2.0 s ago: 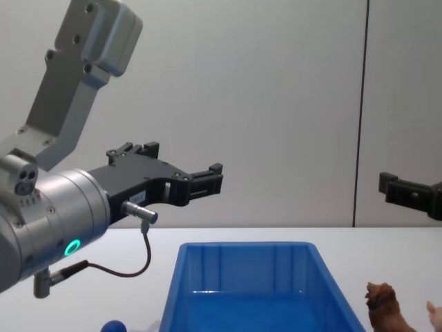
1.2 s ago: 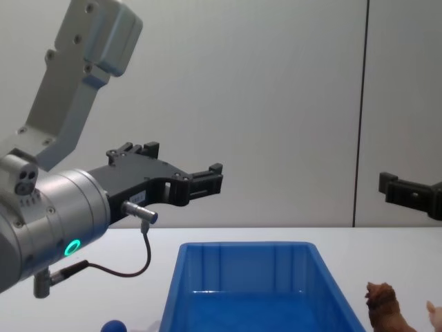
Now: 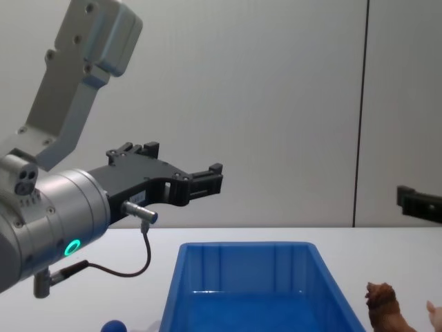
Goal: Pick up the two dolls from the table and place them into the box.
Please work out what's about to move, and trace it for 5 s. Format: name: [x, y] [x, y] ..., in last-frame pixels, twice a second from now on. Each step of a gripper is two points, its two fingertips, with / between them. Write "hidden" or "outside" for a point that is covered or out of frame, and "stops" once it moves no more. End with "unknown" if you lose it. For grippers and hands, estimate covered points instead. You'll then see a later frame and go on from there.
pink toy pig: [441, 331] [441, 331] [441, 331] [441, 331] [441, 331] [441, 324] [431, 280] [379, 217] [289, 297] [245, 330] [239, 331]
right gripper: [403, 196]/[441, 185] [425, 241]/[441, 229] [441, 286]/[441, 274] [441, 321]/[441, 308] outside outside [431, 290]/[436, 280] [378, 226]/[405, 218] [304, 240]/[342, 230] [279, 257]/[334, 243] [307, 280]/[366, 264]

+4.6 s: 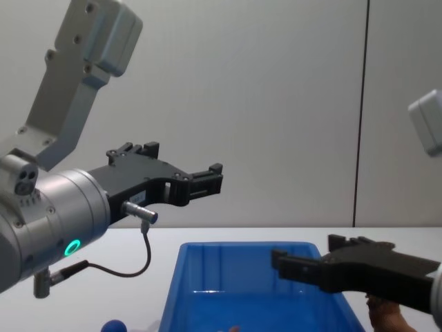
brown toy lion: [392, 323] [392, 323] [392, 323] [392, 323] [392, 323] [386, 285] [359, 220] [297, 249] [281, 307] [287, 308] [287, 308]
right gripper: [277, 260]/[335, 244] [314, 285]/[373, 269] [351, 310]/[411, 293] [383, 331]/[439, 315] [394, 331]/[422, 329] [389, 296]/[413, 290] [363, 228]/[387, 221] [296, 223]/[325, 217] [277, 235]/[327, 227] [333, 225]/[396, 219] [358, 219]/[419, 211]

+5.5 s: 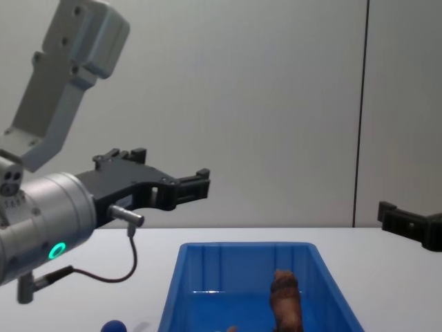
blue rounded toy: [113, 331] [113, 331] [113, 331] [113, 331] hidden hidden hidden hidden [113, 314] [116, 273] [163, 238]
left gripper: [140, 157]/[204, 182] [104, 206]/[168, 228] [68, 255]/[131, 275] [62, 290]/[123, 311] [71, 311]/[130, 330] [91, 325]/[127, 331] [107, 331]/[127, 331] [113, 321]/[126, 322] [114, 293]/[125, 296] [117, 252]/[128, 255] [162, 214]/[173, 217]

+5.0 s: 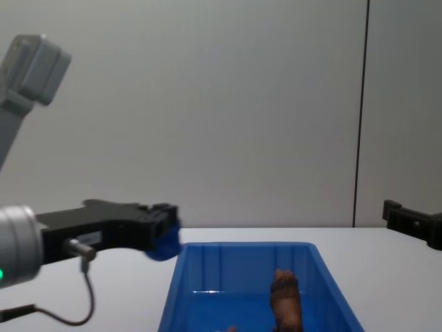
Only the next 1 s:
blue rounded toy: [163, 238] [206, 296] [221, 302]
left gripper: [162, 214]/[173, 217] [206, 201]/[234, 209] [214, 196]/[264, 210]

